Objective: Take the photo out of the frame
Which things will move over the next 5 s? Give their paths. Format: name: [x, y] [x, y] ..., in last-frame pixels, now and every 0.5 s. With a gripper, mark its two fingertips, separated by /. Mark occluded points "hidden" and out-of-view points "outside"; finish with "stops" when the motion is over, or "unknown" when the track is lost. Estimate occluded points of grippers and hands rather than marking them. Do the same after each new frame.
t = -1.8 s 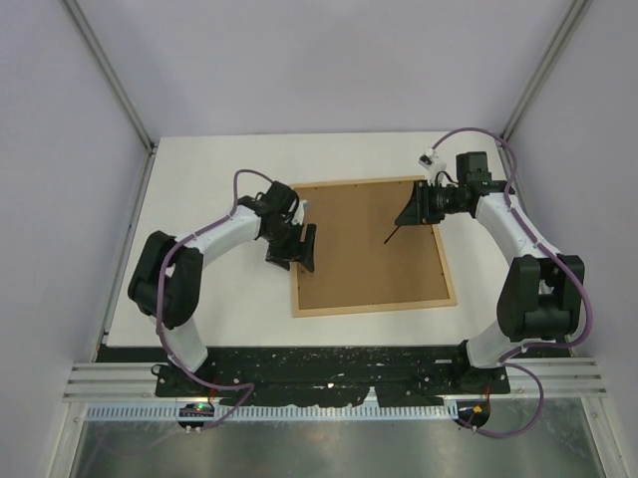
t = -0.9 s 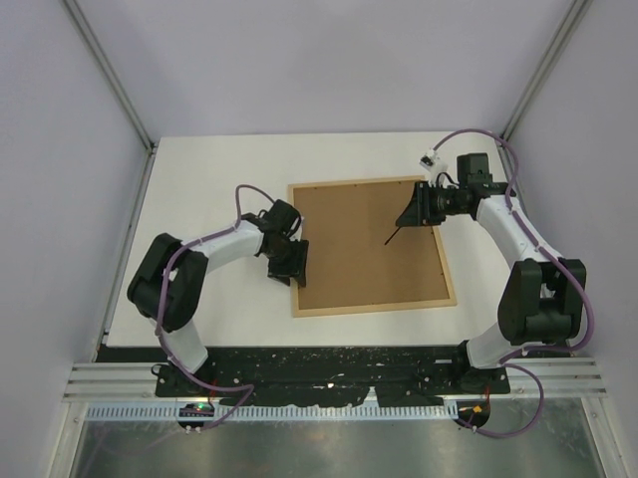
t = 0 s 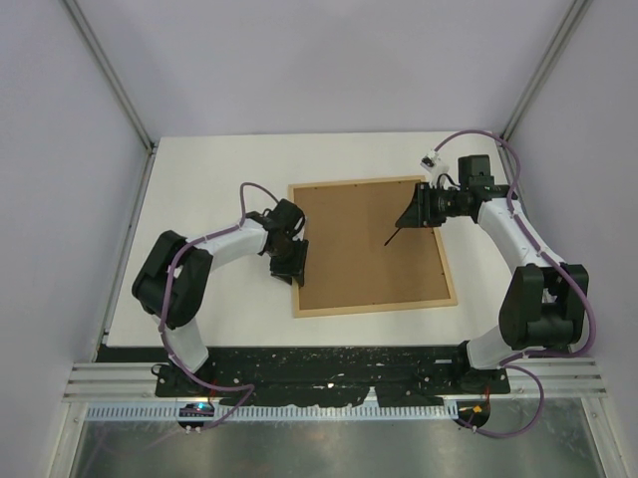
robot's left gripper: [293, 282]/[303, 283] [292, 282]/[304, 283] [292, 283]/[305, 285] [293, 285]/[304, 286] [294, 286]/[302, 287] [289, 276]/[295, 276] [296, 259]/[296, 259] [284, 270]/[298, 269] [286, 279]/[298, 278] stops

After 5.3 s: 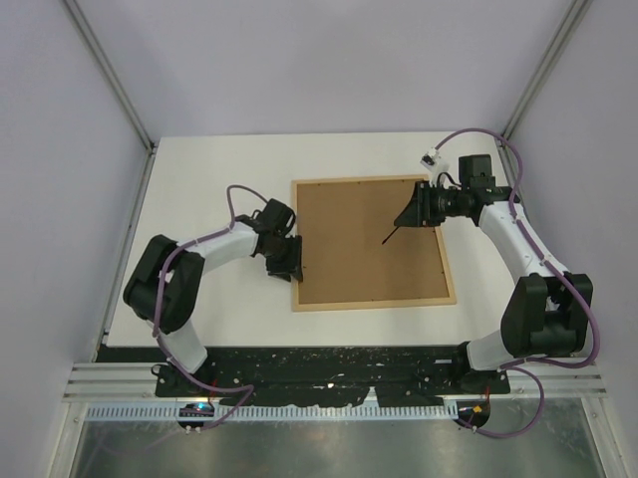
wooden picture frame: [367, 241] [368, 242] [366, 244] [365, 245] [365, 245] [365, 245] [371, 244] [377, 240] [380, 239] [381, 238] [376, 248]
red-handled screwdriver: [400, 224] [399, 225] [399, 226] [406, 228] [425, 246] [438, 262] [446, 261] [449, 249] [452, 246] [455, 246] [452, 229]
robot's left gripper: [291, 279]/[302, 278] [295, 282]/[302, 282] [290, 277]/[291, 277] [282, 252]/[302, 250] [279, 173]/[303, 179] [295, 210]/[314, 226] [284, 239]/[299, 258] [286, 260]/[298, 281] [298, 207]/[316, 227] [309, 226]/[322, 247] [307, 245]/[316, 267]
robot's right gripper: [395, 223]/[400, 223] [394, 223]/[400, 223] [395, 225]/[400, 224] [400, 226]/[406, 225] [418, 245]/[425, 243] [433, 268]/[441, 264] [438, 261]/[445, 257] [441, 241]/[449, 237] [446, 232]/[453, 228] stops

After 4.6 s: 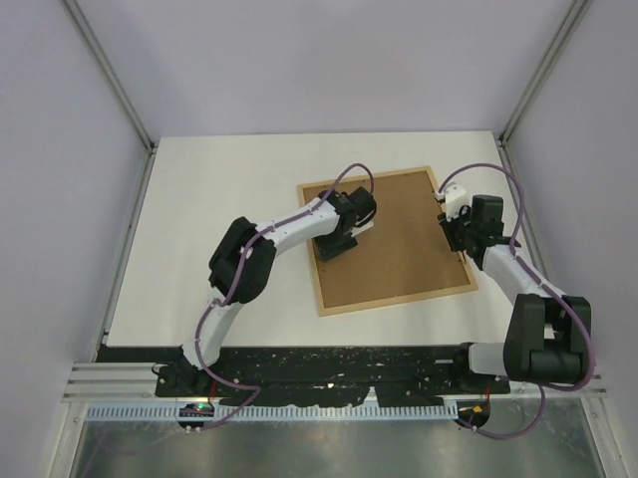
wooden picture frame: [381, 238] [374, 252] [369, 264] [369, 264] [371, 262] [374, 257] [369, 238] [366, 235] [371, 236] [372, 237] [377, 238]
red-handled screwdriver: [456, 246] [451, 223] [447, 211] [446, 245] [442, 260] [435, 259] [420, 219] [405, 198] [406, 190] [416, 187] [415, 200]
robot's left gripper: [307, 233]/[319, 255] [307, 258]/[315, 280] [319, 290]/[330, 312] [281, 195]/[303, 209] [279, 205]/[300, 221] [277, 206]/[297, 222] [275, 229]/[295, 244] [294, 264]/[311, 281] [322, 286]/[337, 304] [275, 236]/[298, 246] [284, 268]/[306, 272]
robot's right gripper: [448, 236]/[456, 232] [444, 226]/[451, 222] [432, 196]/[439, 192] [461, 217]/[469, 211] [457, 277]/[462, 270] [462, 267]/[467, 260] [441, 202]/[446, 195] [417, 187]/[422, 181] [410, 188]/[415, 182] [428, 183]/[436, 177] [428, 203]/[437, 197]

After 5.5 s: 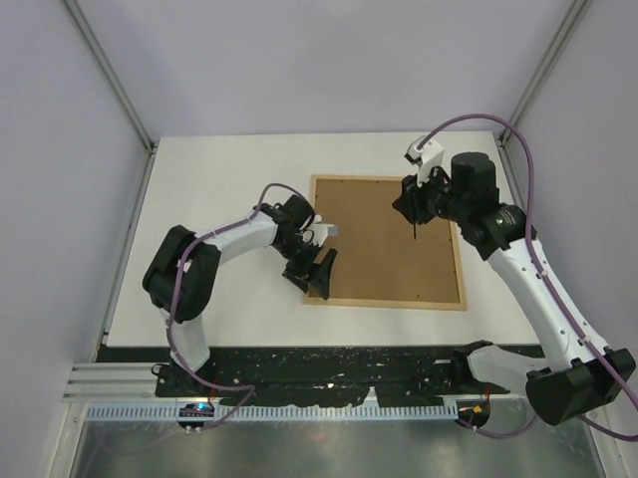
red-handled screwdriver: [413, 213] [398, 207] [389, 206] [386, 206] [383, 206] [367, 235] [364, 247] [365, 252] [362, 258] [354, 241] [350, 250]
robot's left gripper: [308, 290]/[328, 296] [307, 243]/[324, 255] [355, 231]/[361, 243] [382, 232]/[383, 235] [375, 234]/[375, 235] [350, 264]/[351, 264] [349, 272]/[349, 273] [349, 275]/[349, 276] [328, 247]/[335, 256] [293, 248]/[314, 254] [300, 260]/[319, 258]
robot's right gripper: [395, 204]/[402, 199] [378, 193]/[383, 191] [370, 194]/[371, 194] [371, 194]/[371, 195] [371, 198]/[373, 196] [369, 230]/[371, 224] [359, 248]/[360, 243] [359, 251]/[360, 248] [361, 255]/[362, 252] [351, 236]/[354, 237] [345, 242]/[348, 245]

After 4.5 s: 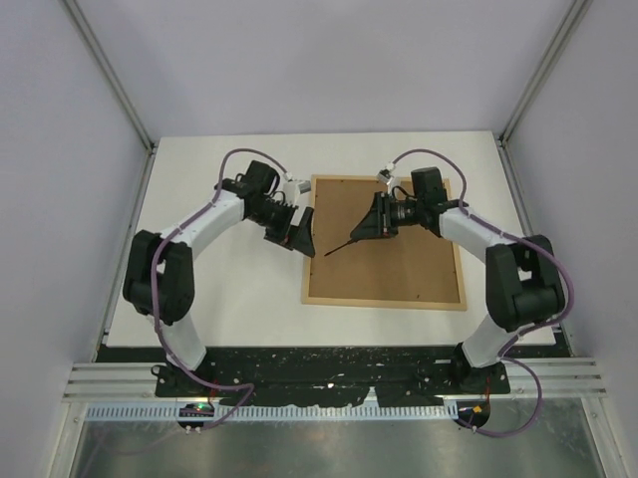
red-handled screwdriver: [354, 240] [350, 249] [347, 257] [346, 259] [346, 261] [344, 262] [344, 262] [337, 256] [330, 251] [329, 240] [332, 225]
robot's left gripper: [293, 248]/[314, 254] [299, 260]/[318, 258] [308, 265]/[324, 258] [309, 266]/[323, 257] [307, 265]/[320, 258] [309, 265]/[313, 263] [310, 264]/[311, 264] [310, 265]/[311, 265] [310, 267]/[311, 266] [310, 267]/[311, 267] [306, 252]/[314, 249]
robot's right gripper: [351, 236]/[354, 237] [345, 242]/[348, 244] [344, 254]/[347, 256] [342, 257]/[345, 258] [344, 258]/[346, 259] [341, 258]/[344, 259] [341, 259]/[344, 260] [338, 256]/[340, 258] [315, 243]/[320, 242] [321, 240]/[326, 241] [351, 198]/[356, 200]

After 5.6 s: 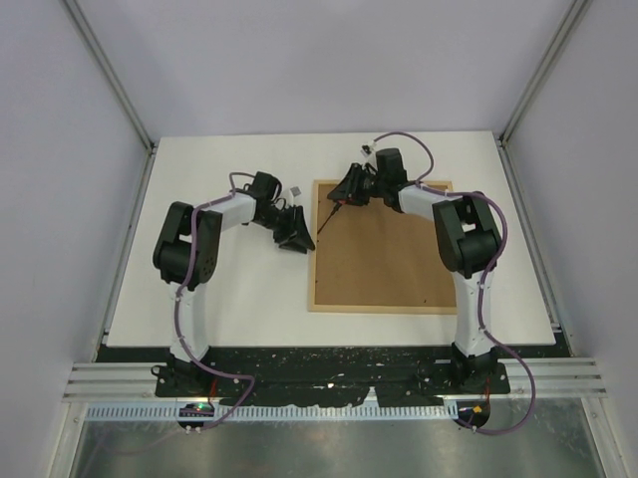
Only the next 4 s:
red-handled screwdriver: [337, 206] [342, 218] [344, 231] [345, 242] [346, 242] [353, 235] [354, 227] [352, 231] [355, 233]
robot's right gripper: [329, 198]/[333, 200] [334, 211]/[338, 212] [333, 229]/[337, 227] [340, 242]/[344, 238] [337, 244]/[340, 239] [352, 229]/[356, 231] [349, 221]/[353, 224] [349, 226]/[352, 229] [352, 228]/[355, 231]

